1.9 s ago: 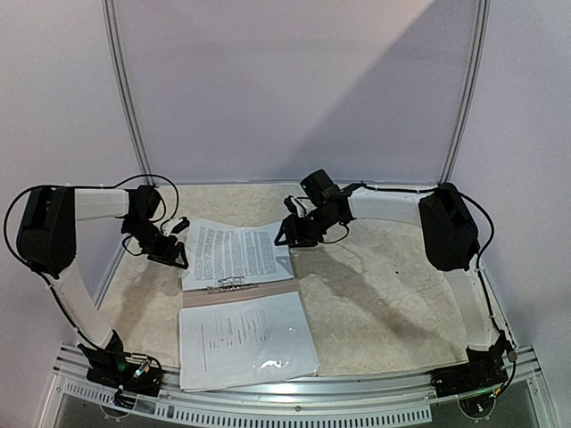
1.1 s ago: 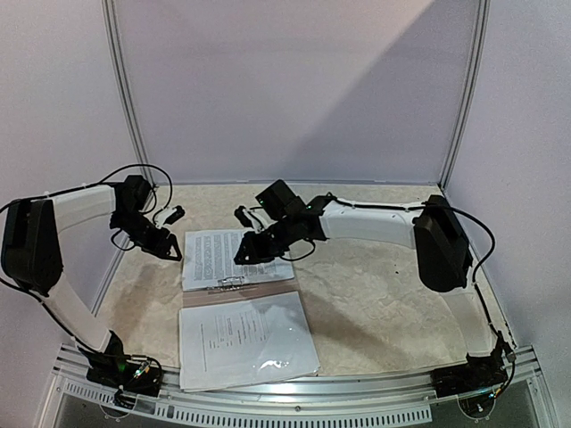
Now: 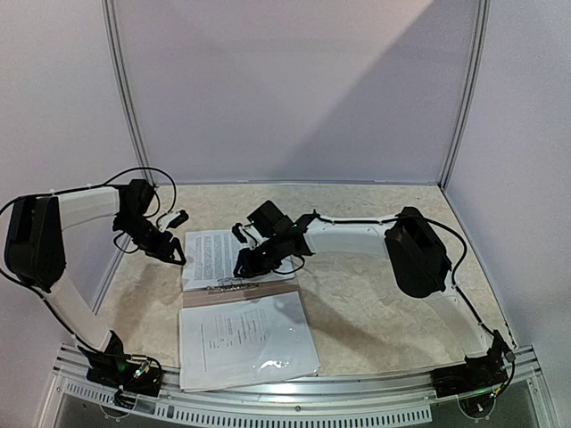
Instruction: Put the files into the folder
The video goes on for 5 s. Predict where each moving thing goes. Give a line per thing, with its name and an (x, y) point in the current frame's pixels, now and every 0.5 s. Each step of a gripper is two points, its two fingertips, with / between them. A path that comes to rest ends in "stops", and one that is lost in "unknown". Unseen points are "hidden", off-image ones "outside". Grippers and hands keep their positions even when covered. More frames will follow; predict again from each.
robot's left gripper: (174, 259)/(185, 263) (177, 262)/(184, 265) (198, 288)/(200, 290) (201, 297)/(203, 299) (206, 291)/(209, 294) (211, 287)/(214, 289) (216, 280)/(218, 282) (224, 277)/(226, 280) (206, 287)/(208, 290) (203, 286)/(205, 288) (207, 289)/(209, 291)
robot's right gripper: (236, 274)/(242, 273) (241, 275)/(247, 274) (241, 264)/(248, 263) (255, 273)/(261, 272) (259, 284)/(265, 284) (260, 288)/(265, 288) (259, 288)/(264, 288) (255, 270)/(262, 271) (258, 272)/(265, 272) stops

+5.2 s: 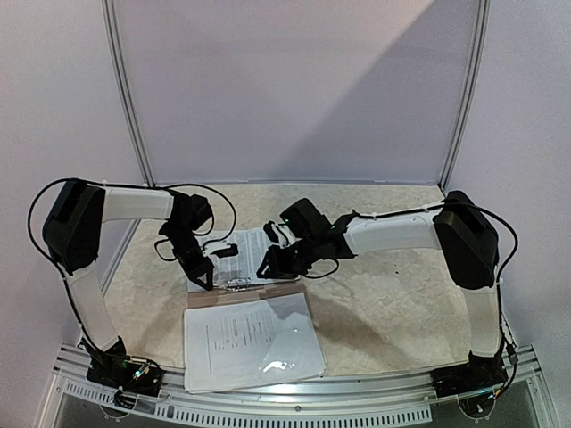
robot's left gripper: (209, 288)/(211, 289) (219, 282)/(220, 283) (228, 281)/(230, 282) (238, 279)/(239, 281) (229, 277)/(231, 280) (230, 274)/(232, 277) (229, 274)/(232, 276) (229, 275)/(231, 278) (229, 278)/(231, 281) (240, 277)/(245, 288) (253, 271)/(254, 283)
robot's right gripper: (259, 274)/(266, 275) (259, 275)/(266, 276) (260, 276)/(266, 276) (265, 275)/(273, 276) (254, 261)/(262, 261) (242, 263)/(248, 263) (246, 275)/(249, 274) (251, 275)/(254, 274) (254, 279)/(256, 279) (260, 278)/(261, 278) (262, 279)/(263, 279)

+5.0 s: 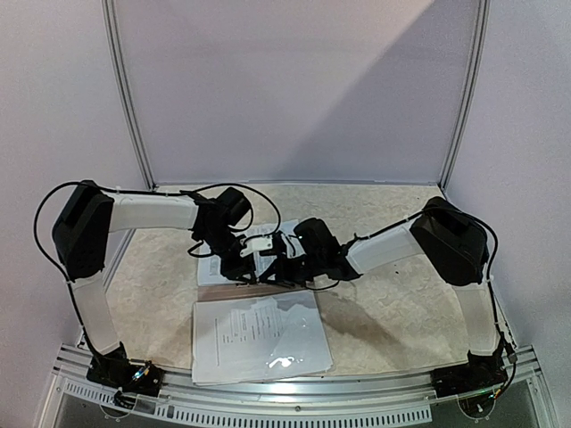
tan clip folder: (257, 305) (262, 305) (269, 308) (275, 307) (277, 306) (279, 306) (280, 307) (280, 307) (279, 306) (277, 304) (274, 302)
printed white paper sheets: (252, 253) (256, 253) (263, 255) (267, 255) (263, 256) (258, 257) (258, 258) (258, 258) (257, 258) (252, 258) (246, 257)
robot's left gripper: (253, 271)/(254, 283) (257, 277)/(258, 288) (263, 276)/(266, 288) (270, 280)/(273, 288) (277, 284)/(277, 286) (277, 285)/(277, 287) (278, 286)/(278, 287) (277, 286)/(278, 287) (275, 285)/(276, 291) (266, 284)/(267, 292) (245, 279)/(246, 284)
robot's right gripper: (262, 279)/(263, 279) (267, 281)/(268, 281) (277, 281)/(278, 281) (283, 280)/(283, 280) (283, 280)/(284, 280) (288, 275)/(291, 278) (291, 269)/(294, 270) (289, 275)/(291, 277) (288, 272)/(288, 273) (286, 272)/(286, 272) (281, 271)/(282, 271)

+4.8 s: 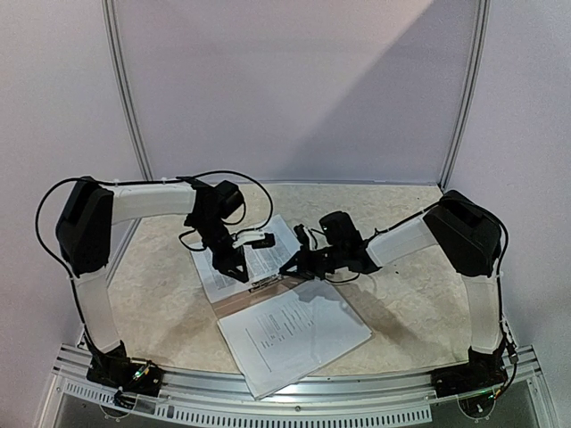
tan clip folder: (276, 302) (272, 300) (271, 296) (266, 295) (260, 291) stops
printed white paper sheets: (248, 258) (241, 258) (229, 263) (220, 272) (211, 276) stops
robot's left gripper: (246, 277)/(247, 282) (235, 286)/(236, 289) (235, 292)/(236, 294) (238, 297)/(239, 298) (239, 300)/(240, 302) (244, 273)/(246, 275) stops
robot's right gripper: (283, 272)/(283, 272) (276, 270)/(276, 270) (271, 266)/(271, 266) (265, 262)/(265, 262) (258, 263)/(258, 264) (257, 264)/(258, 264) (257, 264)/(258, 264) (255, 267)/(256, 267) (258, 267)/(259, 268) (259, 269)/(261, 269) (261, 268)/(264, 268)

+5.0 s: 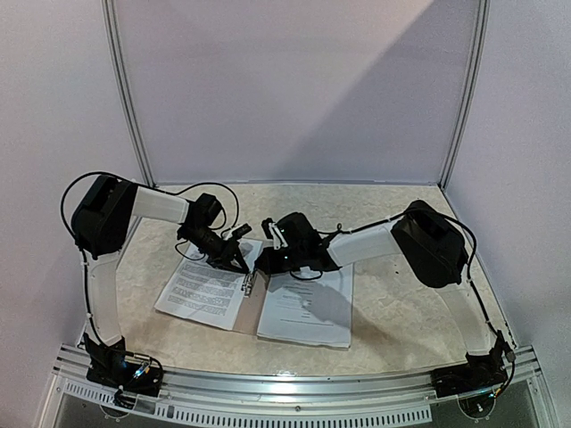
tan clip folder: (260, 292) (260, 292) (260, 292) (259, 292) (259, 292) (259, 292) (259, 292) (264, 292) (279, 293) (270, 303) (265, 306)
printed white paper sheets: (211, 279) (211, 279) (211, 279) (210, 278) (210, 278) (210, 278) (210, 278) (216, 274) (240, 258) (259, 255) (265, 253)
robot's left gripper: (245, 272)/(246, 271) (246, 272)/(246, 271) (245, 272)/(246, 271) (245, 270)/(248, 270) (215, 248)/(219, 251) (144, 282)/(152, 287) (137, 316)/(140, 326) (157, 305)/(159, 316) (183, 260)/(185, 271) (200, 240)/(202, 251) (188, 283)/(187, 295)
robot's right gripper: (261, 268)/(263, 268) (259, 269)/(261, 269) (261, 275)/(264, 274) (288, 254)/(296, 254) (344, 276)/(359, 276) (288, 242)/(300, 226) (316, 242)/(331, 234) (323, 246)/(337, 241) (342, 283)/(354, 280) (326, 336)/(339, 334) (347, 350)/(362, 352)

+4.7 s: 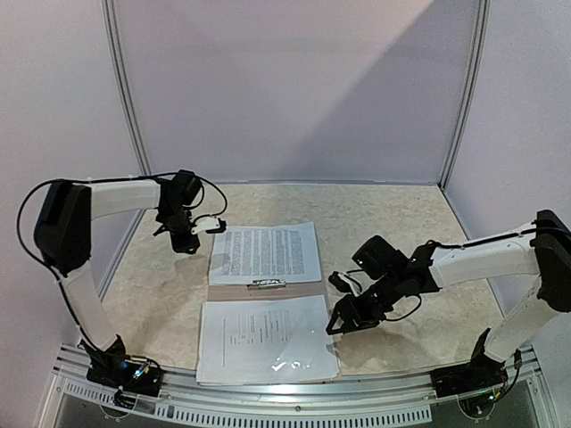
tan clip folder: (267, 307) (264, 305) (262, 303) (260, 302) (260, 301) (253, 299) (242, 295) (235, 292) stops
printed white paper sheets: (265, 254) (264, 253) (264, 251) (264, 250) (265, 250) (261, 248) (256, 246) (253, 243) stops
robot's left gripper: (191, 242)/(193, 254) (187, 325)/(183, 336) (195, 339)/(189, 350) (191, 328)/(187, 339) (190, 320)/(186, 332) (180, 328)/(175, 341) (167, 314)/(163, 328) (157, 294)/(156, 308) (166, 272)/(170, 283) (178, 268)/(189, 271) (183, 263)/(196, 261)
robot's right gripper: (328, 332)/(342, 331) (342, 351)/(356, 355) (317, 342)/(330, 349) (307, 333)/(323, 336) (333, 358)/(349, 364) (304, 364)/(320, 372) (267, 347)/(281, 357) (290, 305)/(307, 312) (292, 274)/(308, 284) (287, 274)/(300, 287) (288, 260)/(303, 273)

